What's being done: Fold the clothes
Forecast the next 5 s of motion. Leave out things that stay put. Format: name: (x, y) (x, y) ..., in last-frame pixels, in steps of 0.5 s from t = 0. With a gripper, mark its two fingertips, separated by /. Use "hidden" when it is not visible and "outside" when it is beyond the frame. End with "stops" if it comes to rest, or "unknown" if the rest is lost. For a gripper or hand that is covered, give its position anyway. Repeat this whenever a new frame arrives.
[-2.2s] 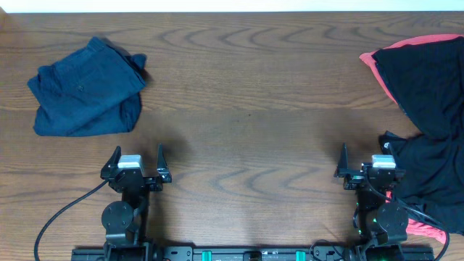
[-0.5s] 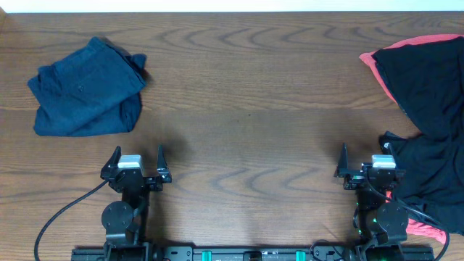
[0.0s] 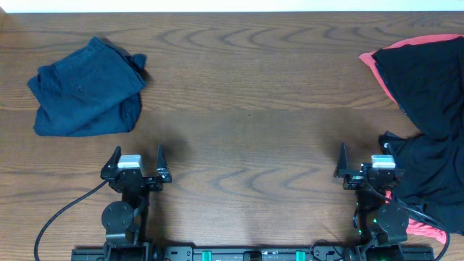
robot's left gripper: (121, 149)/(160, 146) (130, 155)/(165, 151) (142, 137)/(176, 134) (145, 143)/(179, 140) stops
robot's right gripper: (344, 143)/(387, 144) (342, 149)/(383, 151) (346, 141)/(388, 140) (360, 138)/(403, 145) (389, 164)/(421, 185) (390, 169)/(415, 187) (384, 172)/(404, 187) (389, 176)/(399, 183) (386, 177)/(399, 186) (387, 177)/(399, 186) (394, 178)/(395, 179)

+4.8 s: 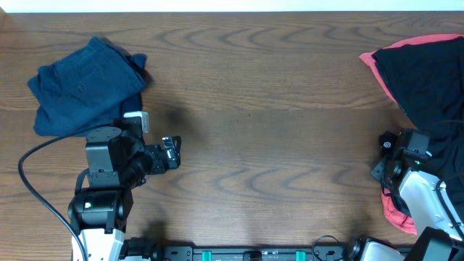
black t-shirt: (434, 129) (434, 129) (426, 122) (376, 120) (354, 120) (352, 121) (347, 120) (329, 113) (251, 84) (229, 80) (229, 80)
robot's left gripper: (144, 142)/(179, 139) (145, 142)/(179, 139) (144, 142)/(179, 139) (146, 143)/(180, 139) (151, 129)/(184, 128) (206, 110)/(233, 110) (245, 130)/(269, 133) (236, 114)/(237, 114) (123, 20)/(147, 6) (176, 117)/(204, 102) (197, 152)/(223, 136)
robot's right gripper: (389, 176)/(398, 183) (396, 177)/(396, 177) (386, 132)/(386, 132) (284, 110)/(284, 110) (274, 79)/(309, 69) (362, 105)/(400, 118) (369, 109)/(407, 124) (369, 110)/(407, 125) (368, 113)/(406, 128) stops

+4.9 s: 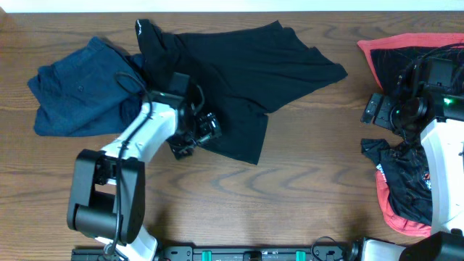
black t-shirt: (229, 80) (229, 80) (229, 80) (229, 80) (228, 81) (227, 83) (222, 92) (222, 93) (222, 93) (253, 89) (263, 66)
robot's left gripper: (192, 153)/(221, 137) (200, 150)/(225, 135) (197, 149)/(221, 134) (197, 150)/(219, 135) (208, 145)/(209, 145) (191, 141)/(191, 141) (168, 151)/(168, 151) (168, 153)/(169, 152) (168, 153)/(169, 152) (166, 129)/(167, 129) (93, 72)/(94, 72)
robot's right gripper: (367, 113)/(404, 127) (366, 113)/(403, 127) (366, 113)/(403, 127) (366, 113)/(403, 128) (366, 113)/(403, 128) (359, 113)/(397, 124) (318, 102)/(349, 107) (309, 97)/(333, 105) (320, 100)/(320, 100) (371, 92)/(371, 92) (442, 73)/(442, 73)

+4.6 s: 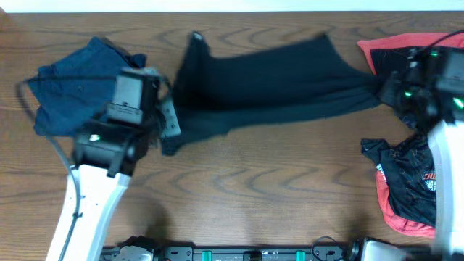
black t-shirt: (261, 88) (264, 60) (266, 33) (268, 18) (265, 57) (263, 97) (260, 116) (257, 106) stops
robot's left gripper: (162, 112)/(163, 112) (84, 64)/(84, 63) outside outside (160, 102)/(160, 102) (164, 163)/(165, 163) (167, 155)/(167, 155) (171, 121)/(172, 121) (174, 111)/(175, 111) (162, 120)/(188, 111) (161, 132)/(187, 123)
robot's right gripper: (388, 87)/(388, 87) (449, 66)/(449, 66) (422, 17)/(422, 17) outside (390, 108)/(390, 108) (382, 148)/(382, 148) (384, 143)/(384, 143) (380, 120)/(380, 120) (368, 116)/(368, 116) (354, 111)/(381, 121) (354, 124)/(382, 135)

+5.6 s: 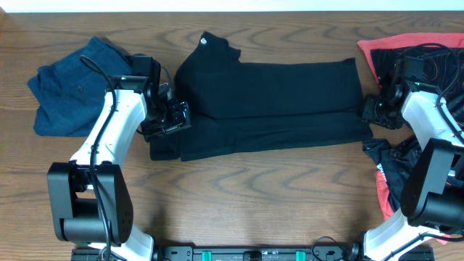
robot's left gripper: (164, 135)/(191, 126) (164, 135)/(191, 126) (164, 136)/(191, 127) (170, 139)/(196, 129) (189, 141)/(217, 142) (206, 136)/(233, 144) (210, 142)/(235, 150) (227, 145)/(228, 146) (216, 109)/(217, 109) (211, 100)/(212, 100) (203, 93)/(221, 99)
robot's right gripper: (362, 114)/(378, 119) (364, 118)/(365, 118) (359, 94)/(368, 97) (353, 115)/(362, 118) (353, 128)/(363, 131) (352, 130)/(362, 133) stops

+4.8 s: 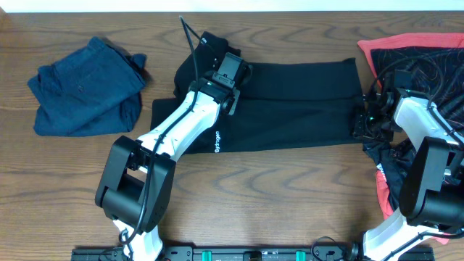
black t-shirt: (257, 106) (257, 106) (257, 106) (257, 106) (252, 131) (249, 138) stops
robot's left gripper: (208, 91)/(220, 95) (182, 99)/(202, 104) (177, 113)/(196, 113) (178, 132)/(197, 131) (167, 165)/(187, 163) (154, 132)/(188, 127) (163, 75)/(193, 70) (176, 77)/(201, 72) (193, 75)/(210, 73) (204, 76)/(204, 76) (201, 81)/(201, 80)
robot's right gripper: (353, 134)/(363, 136) (352, 134)/(366, 138) (351, 121)/(368, 126) (349, 126)/(365, 131) (358, 155)/(373, 160) (357, 122)/(392, 134) (347, 111)/(380, 121) (343, 110)/(375, 119) (346, 108)/(377, 117) (350, 107)/(373, 113) (351, 90)/(374, 95)

